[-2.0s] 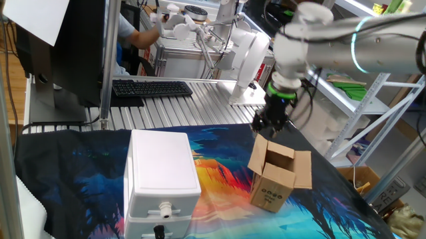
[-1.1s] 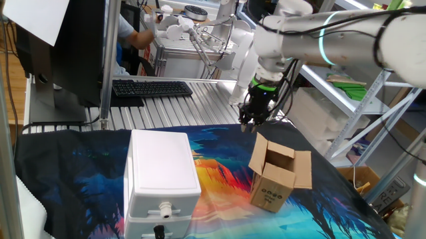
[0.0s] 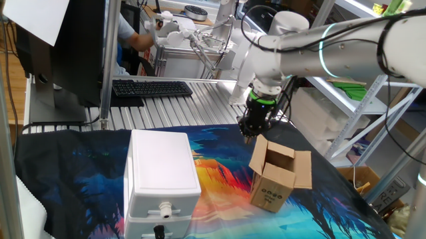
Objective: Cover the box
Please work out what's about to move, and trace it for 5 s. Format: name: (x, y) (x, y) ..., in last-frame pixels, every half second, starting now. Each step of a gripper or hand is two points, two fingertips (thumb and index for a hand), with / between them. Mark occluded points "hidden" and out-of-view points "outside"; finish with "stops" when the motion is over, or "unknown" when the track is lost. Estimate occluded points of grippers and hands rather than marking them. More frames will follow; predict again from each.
operator's gloved hand: (166, 22)/(177, 25) (172, 22)/(183, 25) (174, 24)/(186, 27) (173, 22)/(184, 25) (170, 22)/(181, 25) (170, 24)/(181, 27) (172, 25)/(183, 28) (174, 24)/(186, 28) (176, 25)/(187, 28) (177, 24)/(189, 27) (179, 23)/(191, 26)
gripper: (246, 143)/(246, 143) (255, 143)/(255, 143) (260, 145)/(260, 145) (258, 142)/(258, 142) (255, 141)/(255, 141) (250, 142)/(250, 142) (252, 145)/(252, 145) (259, 144)/(259, 144) (262, 146)/(262, 146) (265, 144)/(265, 144) (269, 144)/(269, 144)

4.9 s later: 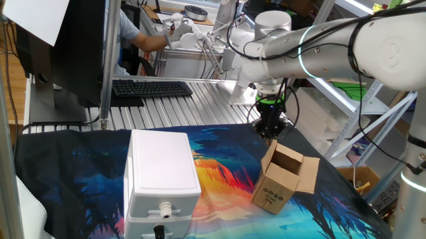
operator's gloved hand: (179, 23)/(190, 26) (180, 24)/(192, 26) (181, 24)/(193, 27) (181, 24)/(193, 27) (181, 24)/(193, 27) (177, 23)/(189, 26) (170, 22)/(182, 24) (163, 20)/(175, 23) (165, 20)/(176, 23) (169, 27)/(180, 30) (168, 30)/(179, 33)
gripper: (268, 144)/(268, 144) (273, 146)/(273, 146) (273, 144)/(273, 144) (273, 144)/(273, 144) (273, 145)/(273, 145) (273, 144)/(273, 144) (273, 145)/(273, 145) (273, 145)/(273, 145) (280, 144)/(280, 144) (287, 157)/(287, 157) (283, 159)/(283, 159)

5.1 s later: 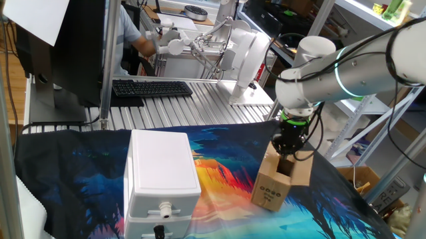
operator's gloved hand: (167, 30)/(178, 33) (167, 32)/(178, 35) (167, 31)/(178, 34) (169, 27)/(180, 30) (173, 24)/(184, 26) (178, 24)/(189, 27) (180, 26)/(191, 29) (177, 21)/(188, 25) (168, 14)/(178, 16) (166, 10)/(177, 13) (171, 9)/(182, 11)
gripper: (281, 159)/(281, 159) (279, 160)/(279, 160) (279, 160)/(279, 160) (285, 155)/(285, 155) (293, 150)/(293, 150) (303, 157)/(307, 156) (303, 155)/(310, 155) (304, 154)/(311, 154) (305, 154)/(310, 155) (304, 154)/(309, 155) (312, 154)/(317, 154)

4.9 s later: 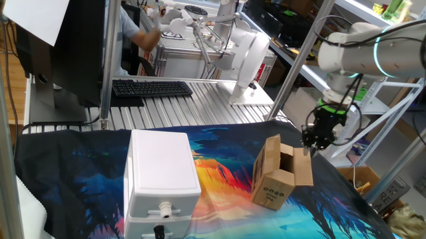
operator's gloved hand: (169, 9)/(180, 11) (178, 11)/(189, 13) (179, 17)/(191, 19) (177, 17)/(188, 20) (173, 15)/(184, 17) (170, 12)/(181, 15) (168, 11)/(179, 14) (167, 10)/(178, 13) stops
gripper: (305, 154)/(310, 155) (317, 153)/(321, 153) (322, 164)/(326, 165) (318, 164)/(322, 165) (314, 165)/(319, 166) (307, 158)/(312, 160) (306, 156)/(310, 157) (301, 158)/(306, 160) (299, 153)/(304, 155) (299, 150)/(304, 152) (295, 149)/(299, 152)

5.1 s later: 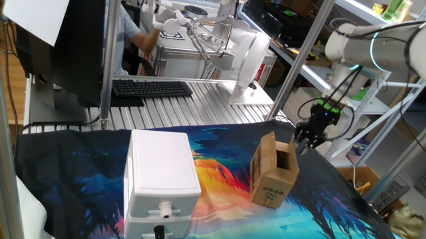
operator's gloved hand: (164, 9)/(174, 11) (163, 11)/(174, 13) (171, 11)/(182, 14) (186, 18)/(197, 21) (181, 18)/(192, 20) (177, 17)/(188, 20) (177, 15)/(187, 18) (179, 11)/(190, 13) (179, 12)/(189, 15) (178, 15)/(189, 17) (178, 17)/(188, 19)
gripper: (293, 151)/(298, 153) (291, 151)/(295, 154) (291, 152)/(296, 154) (289, 151)/(298, 154) (289, 151)/(298, 154) (278, 151)/(283, 153) (275, 151)/(280, 153) (279, 143)/(289, 146) (279, 141)/(289, 145) (277, 142)/(292, 147) (272, 145)/(292, 152)

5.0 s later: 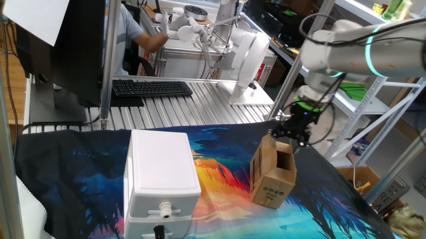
operator's gloved hand: (178, 17)/(188, 19) (176, 18)/(187, 21) (175, 20)/(186, 23) (175, 22)/(186, 24) (178, 23)/(188, 26) (180, 23)/(191, 26) (184, 22)/(195, 25) stops
gripper: (272, 145)/(292, 152) (266, 148)/(286, 155) (267, 150)/(280, 155) stops

